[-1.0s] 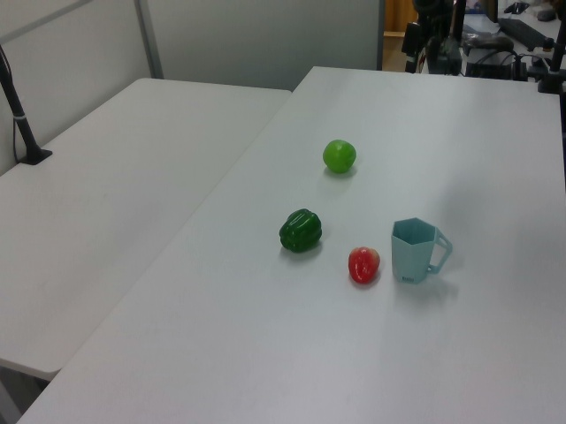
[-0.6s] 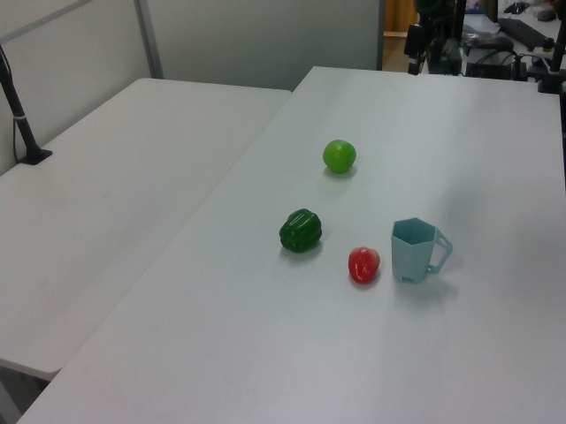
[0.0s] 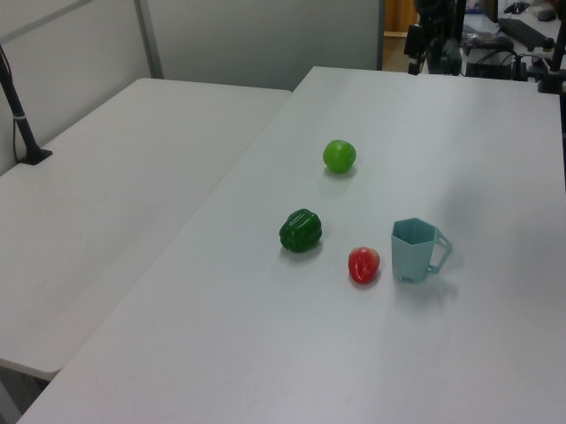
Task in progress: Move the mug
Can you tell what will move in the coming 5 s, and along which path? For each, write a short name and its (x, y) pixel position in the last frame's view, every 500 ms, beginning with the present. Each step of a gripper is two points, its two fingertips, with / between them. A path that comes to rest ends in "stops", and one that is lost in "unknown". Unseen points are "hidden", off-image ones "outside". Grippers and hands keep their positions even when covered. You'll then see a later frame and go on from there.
gripper: (434, 62)/(413, 74) (433, 63)/(413, 75) (435, 72)/(417, 86) (430, 80)/(413, 91) (428, 97)/(414, 109) (439, 116)/(427, 130) (446, 128)/(436, 143) (471, 155)/(467, 174) (475, 190)/(472, 212) (459, 216)/(458, 240) (451, 237)/(450, 257)

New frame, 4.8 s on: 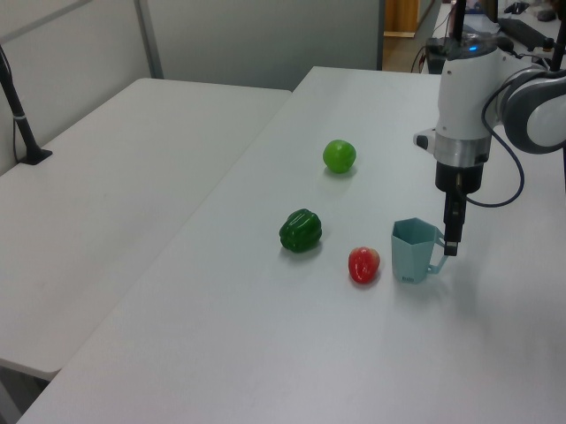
light blue hexagonal mug: (417, 250) (418, 249) (416, 249) (409, 246) (406, 234) (406, 192) (398, 150) (397, 153) (409, 166) (413, 176) (413, 177)
gripper: (451, 232)/(449, 253) (452, 244)/(451, 259) (451, 250)/(451, 259) (440, 253)/(440, 261) (438, 252)/(437, 258) (442, 191)/(441, 197) (430, 159)/(427, 163) (422, 163)/(419, 167) (439, 174)/(437, 179) (445, 179)/(442, 185) (446, 152)/(436, 171)

